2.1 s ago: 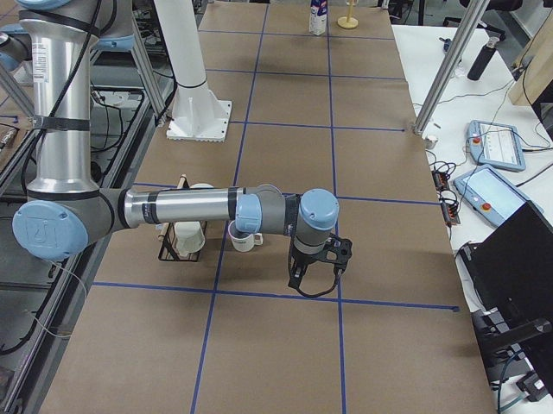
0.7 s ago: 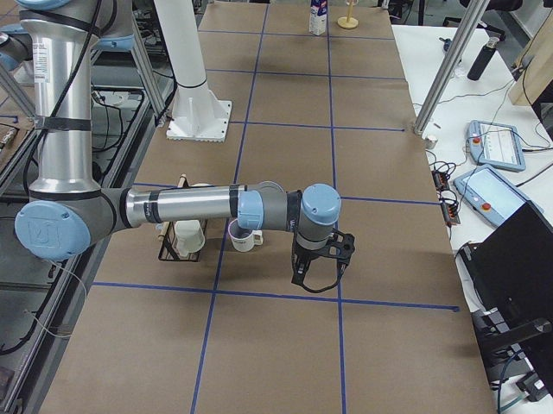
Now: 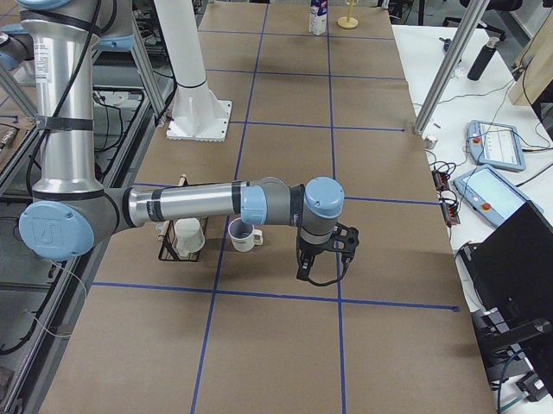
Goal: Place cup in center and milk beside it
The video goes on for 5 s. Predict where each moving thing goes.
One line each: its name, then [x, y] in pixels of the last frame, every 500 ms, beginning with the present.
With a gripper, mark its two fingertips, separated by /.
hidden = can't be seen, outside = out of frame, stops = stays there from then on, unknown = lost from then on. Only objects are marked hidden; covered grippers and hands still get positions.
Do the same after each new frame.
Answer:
white mug with dark interior: [245, 235] [245, 235] [245, 235] [245, 235] [245, 235] [245, 235] [248, 230] [272, 210] [307, 175] [336, 138] [338, 126]
left gripper: [300, 278]/[306, 279] [309, 261]/[315, 263] [295, 256]/[301, 256] [267, 256]/[273, 255] [254, 256]/[260, 255] [248, 255]/[254, 255] [248, 249]/[253, 249] [272, 229]/[277, 229] [307, 188]/[311, 187] [336, 142]/[338, 139] [338, 129]/[341, 126]

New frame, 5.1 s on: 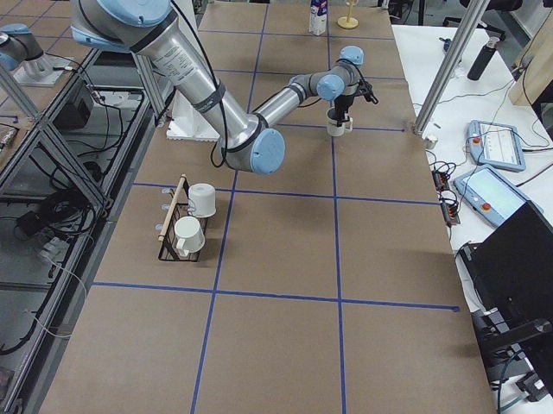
left gripper: [339, 126]/[341, 123] [343, 124]/[346, 121] [347, 122]/[351, 119] [351, 124]/[355, 120] [355, 136]/[360, 133] [358, 146]/[363, 143] [357, 149]/[362, 146] [357, 152]/[362, 149] stops

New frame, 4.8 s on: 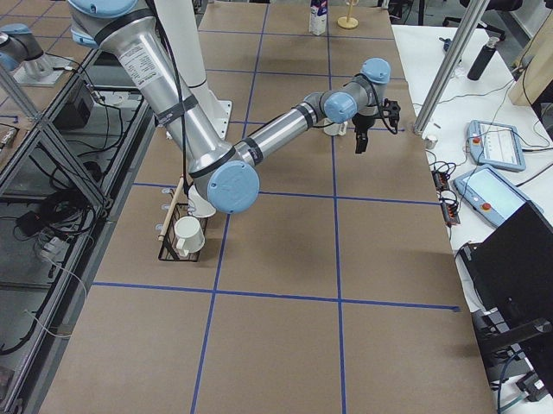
blue and white milk carton: [318, 16] [318, 16] [318, 16] [322, 17] [330, 17] [338, 17] [342, 35] [344, 59] [340, 78] [337, 95] [334, 98]
right gripper: outside outside outside outside outside outside outside [347, 46]/[347, 41] [343, 63]/[343, 58] [339, 80]/[339, 75] [337, 82]/[337, 76]

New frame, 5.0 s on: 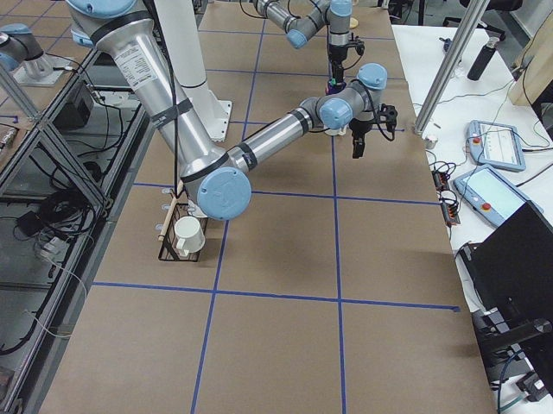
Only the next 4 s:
left gripper: [355, 158]/[360, 156] [351, 173]/[356, 172] [347, 188]/[352, 187] [335, 217]/[341, 217] [321, 249]/[327, 249] [307, 280]/[313, 282] [304, 287]/[311, 289] stops
right gripper: [337, 84]/[337, 78] [334, 64]/[334, 59] [331, 45]/[331, 40] outside outside outside outside outside outside

